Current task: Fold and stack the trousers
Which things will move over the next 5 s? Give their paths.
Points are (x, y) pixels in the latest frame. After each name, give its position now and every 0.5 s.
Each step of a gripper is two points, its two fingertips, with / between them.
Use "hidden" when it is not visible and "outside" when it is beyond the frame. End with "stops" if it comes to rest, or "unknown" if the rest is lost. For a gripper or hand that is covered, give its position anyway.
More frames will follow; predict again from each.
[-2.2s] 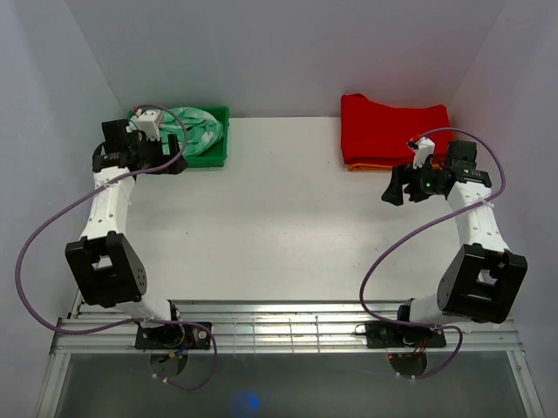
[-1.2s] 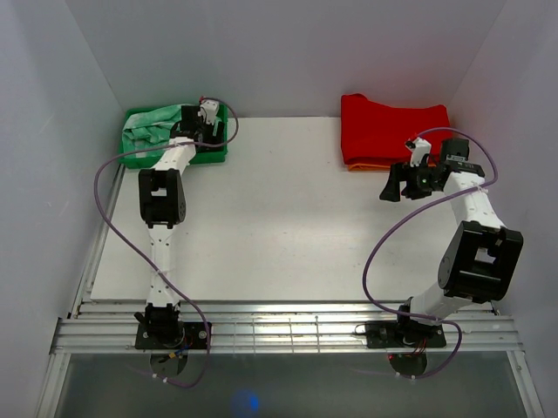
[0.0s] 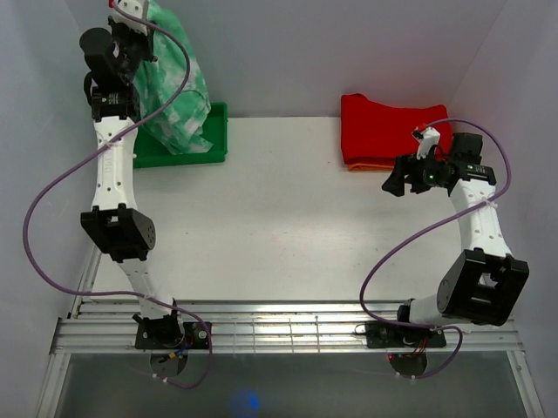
green tie-dye trousers: (171, 85) (243, 152) (252, 178) (267, 188) (288, 187) (309, 185) (323, 201) (329, 217) stops
robot's left gripper: (153, 21)/(153, 21) (215, 83)/(215, 83) (271, 152)/(271, 152) (271, 149)/(271, 149) (249, 144)/(249, 144) (244, 138)/(244, 138) (304, 202)/(304, 202) (312, 201)/(324, 224) (215, 171)/(232, 185) (200, 227)/(207, 235) (180, 224)/(193, 241)
robot's right gripper: (383, 186)/(404, 180) (369, 192)/(383, 183) (334, 228)/(341, 212) (325, 222)/(337, 210) (291, 230)/(305, 223) (303, 203)/(303, 203) (392, 156)/(392, 156) (415, 190)/(432, 173) (411, 238)/(425, 221) (412, 262)/(422, 248) (441, 229)/(441, 229)

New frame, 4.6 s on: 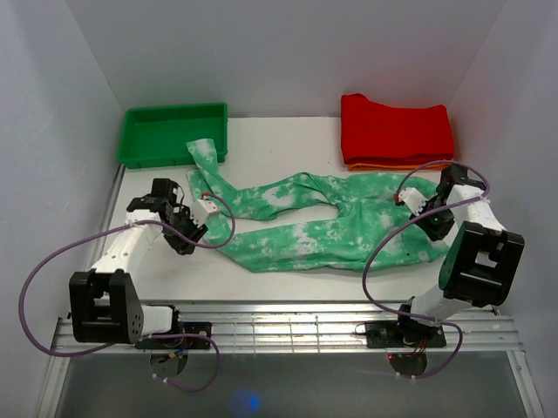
robot's left gripper: (186, 243)/(192, 252) (182, 202)/(189, 223) (196, 203)/(192, 224) (201, 186)/(196, 203) (192, 211)/(192, 211) (157, 223)/(157, 223) (168, 222)/(168, 222) (140, 189)/(157, 193) (124, 208)/(144, 205) (129, 202)/(142, 195) (139, 200)/(151, 193)
robot's right gripper: (433, 240)/(434, 237) (454, 230)/(456, 227) (424, 244)/(437, 224) (421, 243)/(434, 226) (420, 238)/(433, 222) (418, 231)/(431, 214) (416, 231)/(430, 215) (413, 242)/(424, 226) (409, 248)/(419, 227) (409, 262)/(415, 240) (410, 261)/(413, 239)

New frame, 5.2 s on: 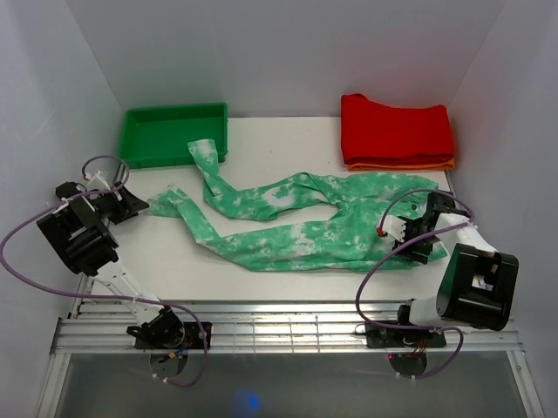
robot's left gripper: (138, 212)/(149, 205) (147, 210)/(153, 207) (130, 199)/(130, 199) (113, 219)/(113, 219) (109, 211)/(109, 211) (110, 212)/(110, 212) (110, 210)/(110, 210) (121, 154)/(121, 154) (114, 240)/(115, 240) (97, 209)/(116, 213) (184, 130)/(201, 134)
robot's right gripper: (410, 259)/(413, 239) (411, 258)/(413, 240) (418, 248)/(418, 247) (422, 255)/(422, 254) (435, 258)/(442, 232) (449, 285)/(454, 258) (451, 257)/(452, 256) (481, 169)/(481, 168) (449, 276)/(452, 260) (479, 232)/(489, 204) (431, 213)/(445, 197)

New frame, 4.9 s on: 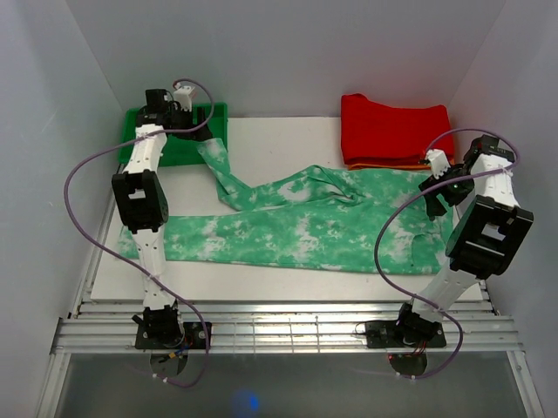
green tie-dye trousers: (311, 223) (311, 223) (311, 227) (310, 235) (308, 239) (302, 237) (301, 237) stops
robot's left gripper: (195, 133)/(212, 136) (212, 142)/(217, 143) (187, 123)/(187, 123) (142, 197)/(142, 197) (135, 189)/(135, 189) (121, 186)/(131, 182) (117, 184)/(132, 182) (143, 194)/(153, 193) (138, 193)/(150, 197) (142, 208)/(146, 211) (131, 187)/(131, 187)
robot's right gripper: (428, 215)/(445, 201) (427, 224)/(445, 213) (427, 245)/(442, 233) (443, 256)/(458, 243) (444, 228)/(456, 213) (421, 224)/(432, 213) (417, 233)/(428, 222) (422, 224)/(434, 212) (421, 226)/(433, 215) (419, 234)/(430, 223) (423, 236)/(433, 224)

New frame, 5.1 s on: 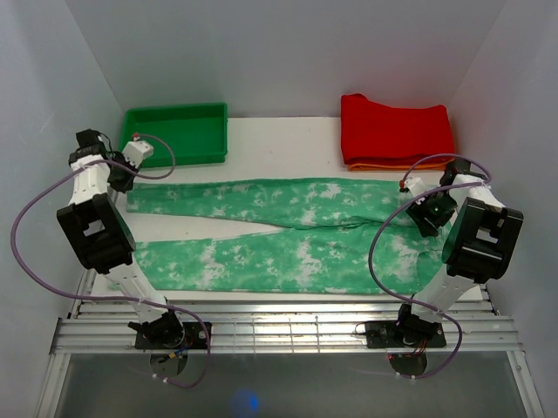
green tie-dye trousers: (296, 237) (288, 234) (287, 234) (289, 239) (289, 239) (291, 237) (305, 209) (301, 222) (310, 237) (305, 238) (296, 210)
robot's left gripper: (131, 187)/(131, 187) (135, 179)/(135, 179) (139, 182)/(139, 182) (139, 181)/(139, 181) (140, 183)/(140, 183) (139, 178)/(139, 178) (135, 138)/(135, 138) (115, 179)/(115, 179) (159, 283)/(159, 283) (154, 277)/(154, 277) (142, 224)/(142, 224)
robot's right gripper: (423, 236)/(433, 224) (425, 207)/(439, 196) (415, 220)/(423, 215) (437, 188)/(453, 176) (416, 203)/(425, 190) (421, 192)/(421, 192) (450, 146)/(450, 145) (455, 173)/(455, 172) (457, 218)/(458, 217) (456, 225)/(457, 224) (444, 207)/(444, 206)

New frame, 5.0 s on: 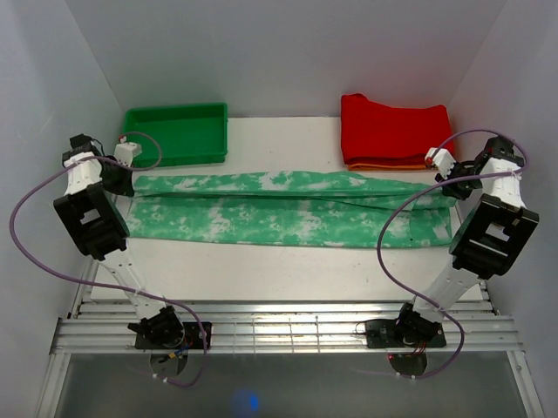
green tie-dye trousers: (296, 210) (296, 206) (299, 216) (300, 218) (300, 220) stops
robot's left gripper: (132, 195)/(132, 195) (120, 162)/(120, 162) (129, 237)/(129, 237) (127, 231)/(127, 231) (124, 231)/(124, 231) (121, 233)/(121, 233) (102, 208)/(119, 220) (249, 206)/(251, 219) (291, 236)/(291, 243) (292, 245)/(293, 252) (293, 248)/(293, 248)
robot's right gripper: (445, 194)/(446, 193) (448, 185)/(449, 184) (441, 239)/(441, 238) (441, 239)/(441, 238) (454, 205)/(454, 204) (440, 250)/(440, 249) (447, 245)/(448, 244) (448, 242)/(449, 241) stops

